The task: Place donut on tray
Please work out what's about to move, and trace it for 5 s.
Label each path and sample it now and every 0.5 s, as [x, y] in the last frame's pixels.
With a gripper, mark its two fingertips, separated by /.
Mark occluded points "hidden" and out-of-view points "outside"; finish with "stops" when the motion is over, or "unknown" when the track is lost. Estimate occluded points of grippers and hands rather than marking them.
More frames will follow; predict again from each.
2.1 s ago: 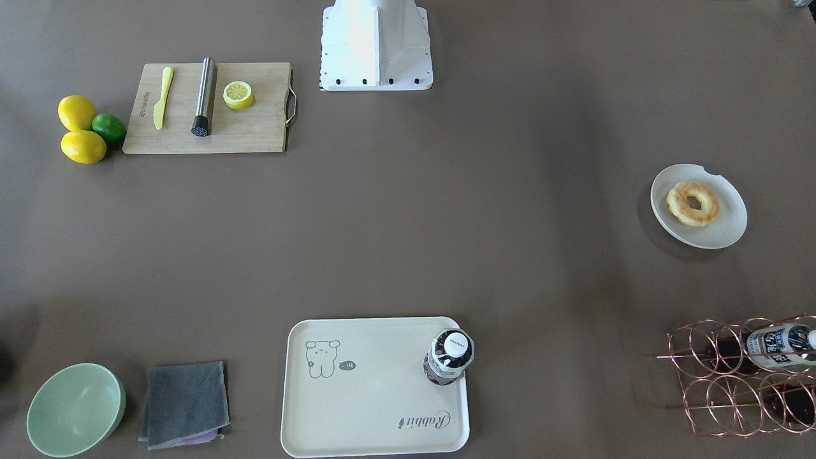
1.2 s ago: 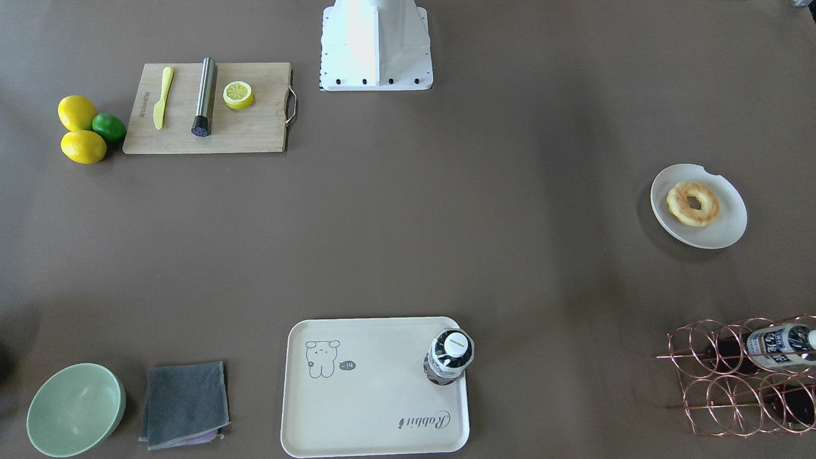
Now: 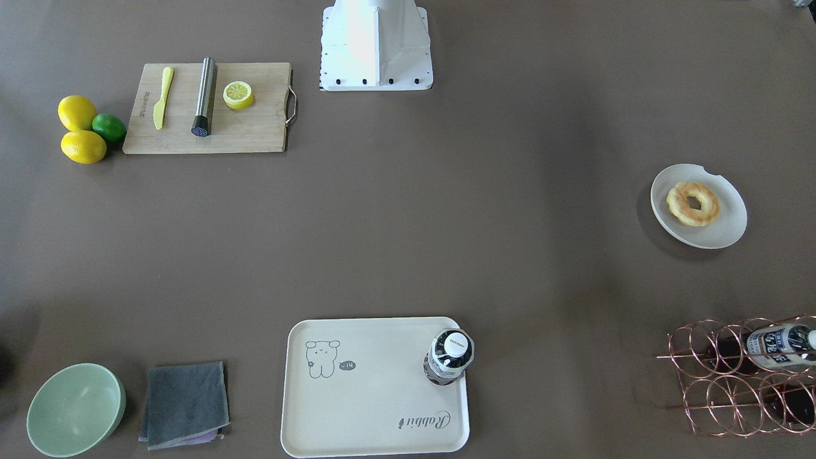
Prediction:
white plate: [699, 207] [699, 207] [699, 207] [699, 207] [699, 207] [692, 204] [656, 191] [621, 178] [572, 167] [483, 162] [402, 155]
golden donut: [692, 203] [692, 203] [692, 203] [692, 203] [692, 203] [685, 200] [651, 188] [616, 175] [567, 164] [478, 160] [397, 154]
robot's left gripper: outside outside outside/[789, 209] [783, 223]/[746, 215] [751, 218]/[736, 214] [740, 215]/[737, 214] [724, 206]/[722, 205] [696, 186]/[695, 186] [620, 168]/[618, 167] [541, 162]/[539, 161] [454, 149]/[452, 149]
robot's right gripper: outside outside outside outside outside outside outside outside outside outside [80, 174]/[31, 184]

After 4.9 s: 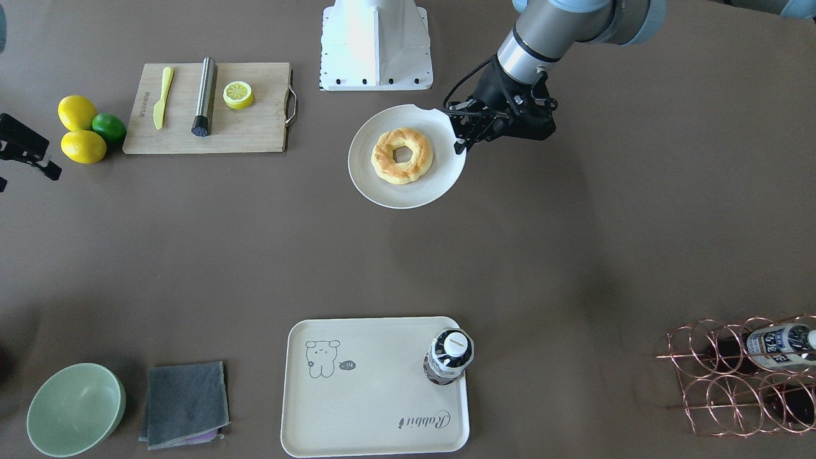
white plate: [407, 157] [372, 146] [348, 139] [340, 137] [331, 135] [326, 133] [326, 131] [323, 147] [313, 200] [303, 252] [327, 323]
golden donut: [402, 156] [368, 146] [344, 139] [335, 137] [326, 134] [322, 132] [322, 130] [320, 146] [311, 196] [302, 247] [326, 317]
robot's left gripper: [464, 152]/[462, 151] [410, 135]/[407, 135] [389, 130]/[387, 130] [384, 128]/[382, 128] [384, 129]/[381, 129] [384, 128]/[381, 128] [384, 126]/[381, 126] [407, 120]/[378, 112] [494, 118]/[446, 99] [592, 116]/[546, 94] [644, 115]/[600, 91]
robot's right gripper: [60, 176]/[9, 187] [189, 154]/[145, 164] [271, 137]/[228, 146] [286, 129]/[252, 136] [285, 133]/[266, 135] [282, 131]/[272, 133] [278, 128]/[277, 128] [275, 130]/[274, 130] [265, 151]/[264, 151] [263, 213]/[262, 212] [303, 294]/[302, 292]

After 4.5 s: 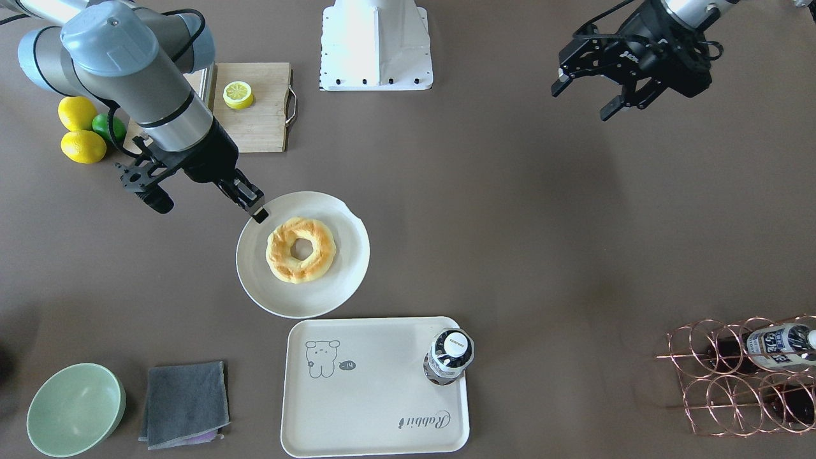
white plate: [302, 255] [329, 327] [353, 389] [360, 384] stops
golden donut: [301, 250] [328, 322] [352, 383] [359, 377] stops
robot's left gripper: [599, 116]/[553, 94] [645, 115]/[601, 91] [648, 112]/[605, 88] [648, 112]/[605, 88] [648, 113]/[605, 89] [650, 116]/[606, 92] [707, 144]/[661, 122] [813, 174]/[764, 153] outside outside outside
robot's right gripper: [264, 218]/[263, 217] [306, 298]/[305, 296] [333, 337]/[333, 336] [341, 332]/[341, 330] [344, 331]/[341, 326] [334, 333]/[313, 311] [229, 323]/[197, 299] [49, 287]/[11, 272] outside outside outside

